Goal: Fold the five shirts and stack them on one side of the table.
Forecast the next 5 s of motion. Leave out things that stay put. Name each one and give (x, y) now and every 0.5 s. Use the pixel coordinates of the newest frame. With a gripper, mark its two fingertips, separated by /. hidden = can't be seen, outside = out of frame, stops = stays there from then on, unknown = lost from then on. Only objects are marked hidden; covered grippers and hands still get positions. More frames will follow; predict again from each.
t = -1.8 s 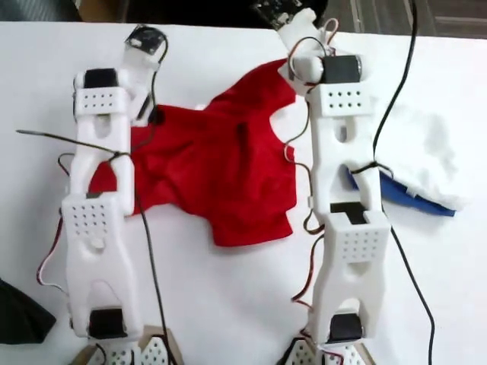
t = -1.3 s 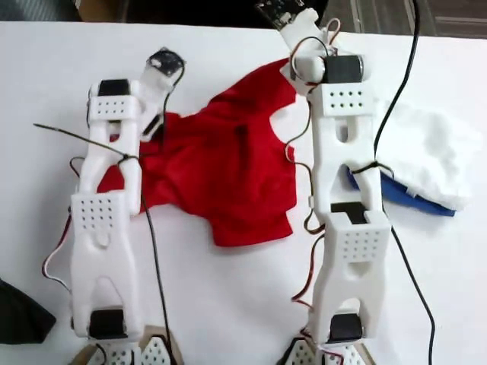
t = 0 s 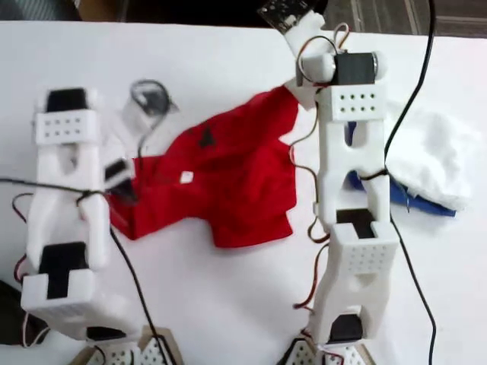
red shirt: (215, 175) (213, 175) (213, 175) (213, 173) (207, 148) (228, 177) (248, 207) (228, 180) (224, 175) (229, 186) (233, 195)
left gripper: (135, 201)/(109, 196) (148, 194)/(122, 182) (148, 208)/(126, 186) (137, 179)/(128, 178) (114, 110)/(105, 113) (65, 115)/(55, 119) (15, 120)/(5, 125) (85, 108)/(75, 112) (116, 119)/(107, 123) (121, 147)/(112, 150) (125, 175)/(116, 178)
right gripper: (297, 93)/(304, 93) (297, 93)/(304, 93) (297, 93)/(304, 93) (297, 93)/(304, 93) (314, 36)/(322, 36) (383, 69)/(392, 68) (452, 102)/(462, 100) (340, 55)/(349, 54) (300, 52)/(309, 51) (308, 78)/(317, 78) (315, 109)/(323, 109)

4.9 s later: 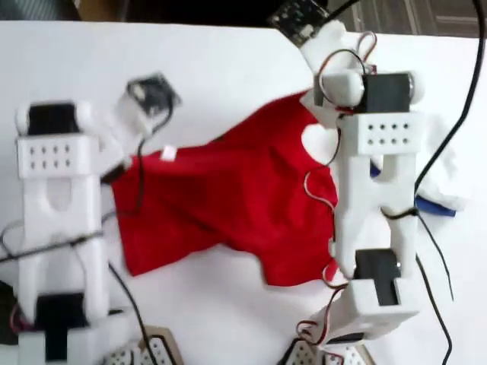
red shirt: (233, 195) (233, 198) (233, 202) (232, 206) (230, 207) (230, 209) (231, 210) (231, 210) (228, 203) (224, 193) (223, 193)
left gripper: (125, 169)/(116, 172) (127, 202)/(118, 205) (129, 236)/(121, 238) (132, 264)/(123, 266) (136, 271)/(127, 272) (125, 262)/(113, 260) (133, 222)/(117, 220) (142, 192)/(125, 191) (136, 175)/(124, 179) (137, 160)/(125, 165) (129, 187)/(118, 190)
right gripper: (314, 99)/(323, 99) (318, 147)/(327, 147) (322, 196)/(331, 196) (325, 235)/(335, 236) (322, 241)/(339, 242) (327, 232)/(347, 232) (306, 190)/(326, 188) (288, 156)/(306, 154) (295, 144)/(305, 142) (299, 147)/(309, 145) (297, 179)/(309, 176)

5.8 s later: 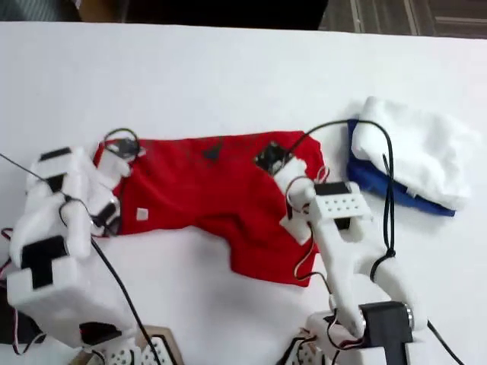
left gripper: (117, 230)/(105, 231) (107, 220)/(94, 220) (110, 206)/(95, 206) (129, 190)/(114, 193) stops
right gripper: (293, 230)/(309, 225) (307, 228)/(323, 224) (305, 237)/(321, 233) (284, 258)/(301, 252) (282, 259)/(300, 252) (289, 254)/(304, 249) (287, 263)/(304, 257) (275, 266)/(293, 259) (263, 269)/(282, 261) (251, 272)/(271, 263) (246, 278)/(266, 269)

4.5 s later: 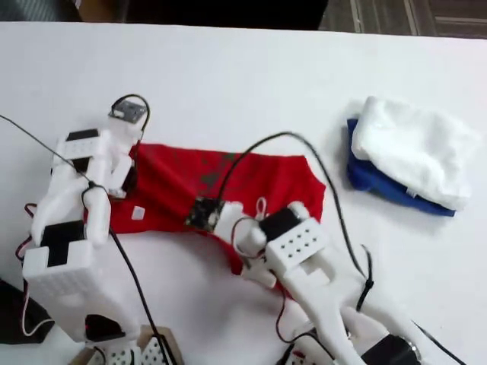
red shirt: (221, 202) (221, 202) (221, 202) (219, 199) (213, 192) (208, 186) stops
right gripper: (251, 272)/(271, 263) (246, 278)/(266, 269) (240, 281)/(256, 274) (247, 255)/(254, 252) (252, 220)/(259, 217) (255, 184)/(263, 181) (251, 162)/(265, 159) (247, 186)/(268, 181) (239, 179)/(259, 174) (243, 146)/(259, 141) (265, 175)/(282, 170)

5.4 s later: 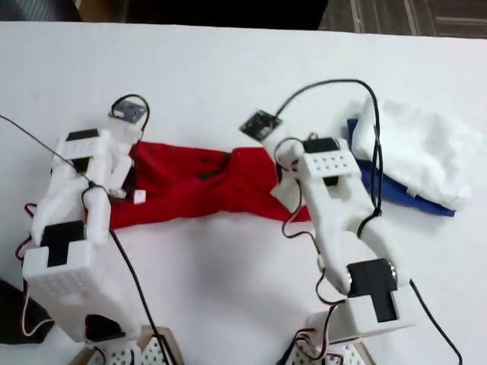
red shirt: (206, 183) (208, 188) (208, 189) (208, 189) (207, 189) (207, 189) (207, 189) (207, 189) (208, 189) (164, 190) (147, 190)
left gripper: (132, 190)/(117, 193) (132, 190)/(117, 193) (135, 202)/(121, 204) (139, 214)/(125, 215) (140, 217)/(126, 218) (115, 197)/(99, 198) (109, 189)/(83, 188) (115, 195)/(83, 190) (121, 196)/(101, 193) (69, 186)/(60, 188) (77, 166)/(68, 169)
right gripper: (282, 198)/(301, 193) (302, 216)/(317, 213) (288, 204)/(303, 200) (274, 192)/(290, 188) (253, 182)/(270, 176) (267, 168)/(284, 163) (283, 185)/(301, 181) (286, 192)/(304, 187) (297, 199)/(316, 197) (319, 219)/(338, 219) (328, 235)/(345, 235)

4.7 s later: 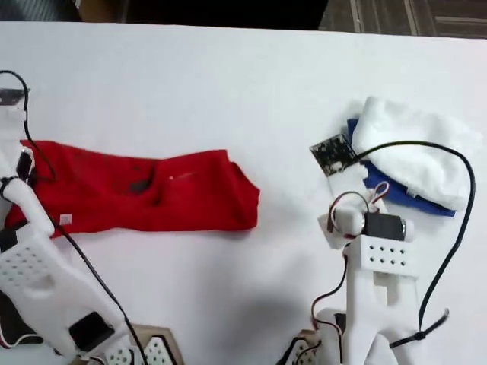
red shirt: (134, 191) (156, 190) (198, 189) (202, 189) stops
left gripper: (34, 181)/(24, 184) (106, 156)/(97, 158) (237, 166)/(228, 166) (256, 182)/(245, 179) (200, 169)/(175, 159) (180, 158)/(158, 155) (170, 159)/(155, 160) (154, 163)/(141, 163) (129, 171)/(116, 171) (98, 188)/(85, 189) (67, 204)/(54, 207)
right gripper: (330, 230)/(347, 230) (326, 239)/(343, 239) (327, 234)/(344, 236) (327, 234)/(344, 236) (327, 235)/(344, 237) (327, 236)/(344, 237) (326, 238)/(343, 239) (321, 228)/(339, 229) (301, 211)/(319, 209) (262, 193)/(280, 189) (223, 176)/(241, 169)

